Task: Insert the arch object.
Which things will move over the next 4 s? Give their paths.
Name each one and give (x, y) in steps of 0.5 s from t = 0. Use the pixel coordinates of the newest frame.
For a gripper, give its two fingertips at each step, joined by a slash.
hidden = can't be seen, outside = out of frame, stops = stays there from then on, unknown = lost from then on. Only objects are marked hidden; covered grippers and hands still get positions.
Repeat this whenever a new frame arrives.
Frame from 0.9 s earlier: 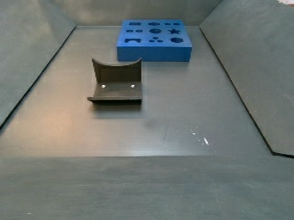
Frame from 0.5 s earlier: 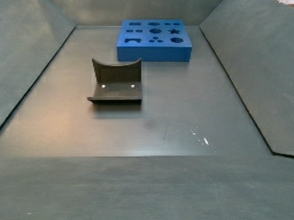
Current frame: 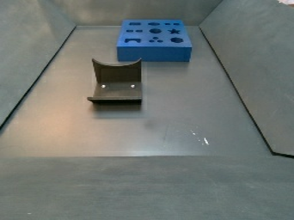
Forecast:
yellow arch peg: hidden hidden hidden (138, 6) (136, 14) (136, 20) (134, 23) (131, 29) (132, 37)
robot gripper: outside outside outside outside outside (136, 18)/(136, 15) (134, 18)/(134, 15) (130, 24)/(131, 22) (132, 35)/(132, 32)

